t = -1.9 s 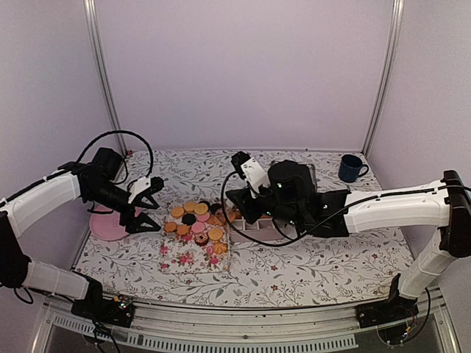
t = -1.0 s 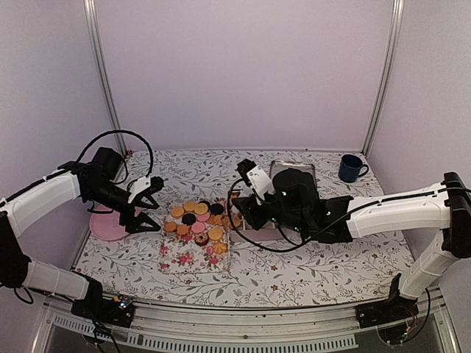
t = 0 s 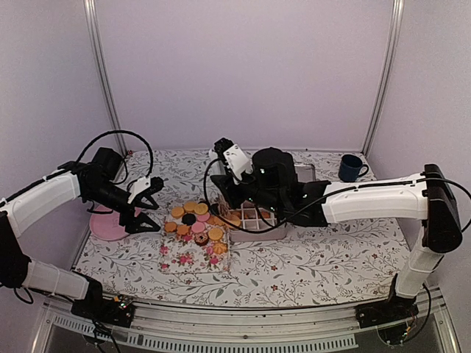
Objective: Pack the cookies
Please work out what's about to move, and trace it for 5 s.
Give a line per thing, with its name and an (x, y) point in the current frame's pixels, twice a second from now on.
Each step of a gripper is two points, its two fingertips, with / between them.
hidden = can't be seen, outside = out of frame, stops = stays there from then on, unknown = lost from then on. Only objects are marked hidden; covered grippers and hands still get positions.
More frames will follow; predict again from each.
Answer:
metal tongs with white handle: (220, 184) (215, 193) (209, 202) (218, 189) (234, 169) (234, 174) (234, 180) (220, 179) (188, 185) (175, 164) (175, 163)
robot's left gripper: (158, 208)/(159, 229) (157, 208)/(158, 229) (157, 208)/(158, 229) (157, 208)/(158, 229) (157, 208)/(158, 229) (157, 208)/(158, 229) (157, 208)/(158, 229) (156, 209)/(157, 229) (155, 206)/(158, 224) (155, 158)/(166, 167) (162, 151)/(172, 155)
robot's right gripper: (212, 178)/(222, 170) (203, 189)/(212, 181) (198, 195)/(205, 187) (204, 192)/(209, 187) (226, 162)/(235, 157) (231, 161)/(240, 157) (229, 167)/(238, 163) (231, 161)/(237, 158) (233, 160)/(236, 158) (237, 166)/(243, 163) (236, 176)/(243, 172)

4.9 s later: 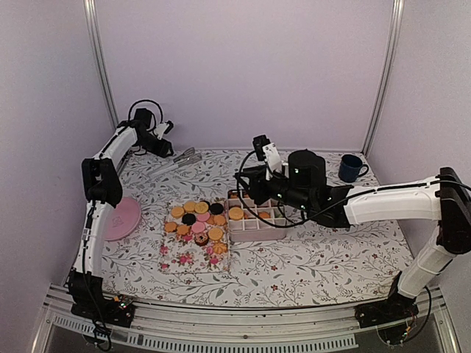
metal tongs with white handle: (175, 163) (175, 163) (176, 164) (178, 166) (178, 168) (178, 168) (180, 168) (180, 164) (186, 152) (191, 175) (193, 194)
robot's left gripper: (162, 150)/(172, 154) (161, 166)/(168, 170) (162, 166)/(168, 171) (165, 171)/(171, 175) (163, 166)/(170, 169) (167, 168)/(171, 170) (167, 172)/(168, 173) (168, 173)/(168, 173) (175, 131)/(175, 131) (160, 188)/(160, 188) (168, 177)/(168, 177)
robot's right gripper: (236, 176)/(243, 172) (236, 176)/(243, 173) (235, 177)/(242, 174) (234, 175)/(241, 172) (234, 175)/(241, 172) (235, 175)/(241, 172) (235, 175)/(240, 173) (235, 174)/(241, 171) (233, 163)/(240, 159) (231, 156)/(241, 149) (204, 207)/(210, 198)

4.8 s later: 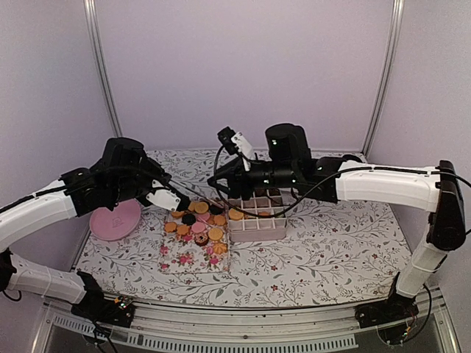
metal tongs with white handle: (193, 194) (194, 195) (194, 193) (195, 191) (196, 190) (196, 191) (196, 189) (200, 174) (202, 145) (193, 130) (178, 130)
robot's left gripper: (169, 177)/(169, 177) (168, 177)/(168, 177) (167, 179)/(167, 179) (168, 175)/(168, 175) (167, 174)/(167, 174) (167, 176)/(167, 176) (167, 174)/(167, 174) (173, 140)/(169, 173) (160, 127)/(170, 169) (178, 168)/(174, 184) (178, 176)/(173, 184)
robot's right gripper: (208, 184)/(215, 175) (201, 211)/(205, 203) (205, 211)/(209, 206) (207, 205)/(207, 205) (213, 210)/(221, 197) (203, 205)/(212, 189) (208, 198)/(209, 197) (217, 201)/(217, 201) (216, 163)/(216, 163) (197, 167)/(197, 167) (181, 166)/(181, 166)

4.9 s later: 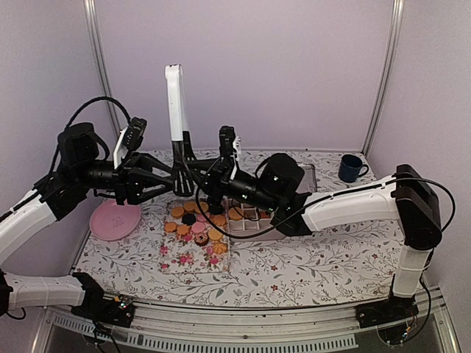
metal tongs with white handle: (179, 130) (173, 134) (177, 150) (185, 166) (192, 176) (199, 187) (212, 186) (227, 183) (241, 180) stops
robot's left gripper: (178, 174)/(173, 184) (176, 179)/(174, 182) (176, 191)/(176, 191) (181, 216)/(181, 216) (182, 223)/(182, 223) (182, 223)/(182, 223) (182, 222)/(182, 223) (175, 194)/(176, 214) (168, 192)/(170, 211) stops
robot's right gripper: (182, 166)/(182, 166) (176, 168)/(176, 168) (192, 186)/(199, 170) (204, 183)/(202, 155) (202, 190)/(202, 171) (198, 191)/(199, 176) (197, 189)/(199, 181) (214, 189)/(218, 181) (239, 176)/(246, 168) (243, 167)/(250, 160) (238, 177)/(246, 170)

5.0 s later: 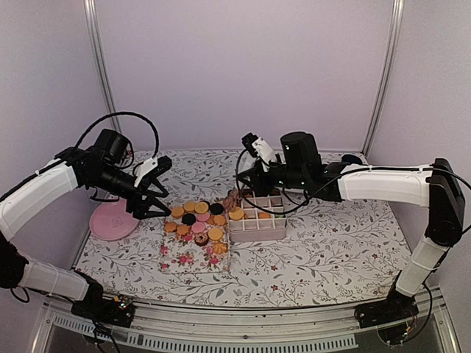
metal tongs with white handle: (241, 182) (244, 184) (245, 184) (249, 180) (255, 180) (253, 184) (253, 183) (234, 177) (221, 180) (212, 188) (203, 196)
round orange cookie: (236, 213) (238, 215) (240, 215) (240, 215) (239, 216) (237, 221) (235, 227) stops
robot's left gripper: (167, 195)/(170, 213) (167, 195)/(170, 213) (168, 197)/(170, 213) (168, 197)/(170, 213) (168, 197)/(170, 213) (168, 197)/(170, 213) (168, 197)/(170, 213) (163, 194)/(166, 209) (145, 194)/(152, 202) stops
robot's right gripper: (238, 177)/(246, 170) (241, 181)/(248, 175) (241, 183)/(247, 176) (248, 173)/(255, 168) (252, 175)/(259, 169) (249, 180)/(255, 175) (251, 179)/(257, 174) (243, 172)/(249, 167) (198, 186)/(205, 179) (195, 186)/(203, 178) (195, 193)/(203, 185)

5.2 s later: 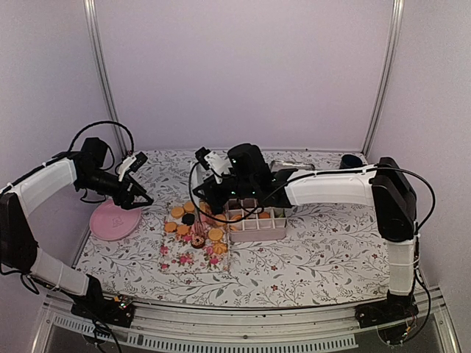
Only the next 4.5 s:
metal tongs with white handle: (199, 199) (196, 201) (195, 203) (196, 201) (200, 207) (214, 186) (236, 184) (251, 190) (255, 194) (255, 198)
round pink cookie: (198, 227) (198, 227) (197, 226) (197, 223) (200, 219) (205, 212) (226, 213) (245, 218) hidden hidden
robot's right gripper: (193, 193)/(201, 186) (187, 192)/(194, 185) (187, 187)/(194, 181) (189, 201)/(198, 193) (195, 206)/(201, 201) (202, 193)/(207, 188) (232, 174)/(237, 170) (254, 179)/(259, 175) (252, 194)/(256, 189) (248, 199)/(255, 189)

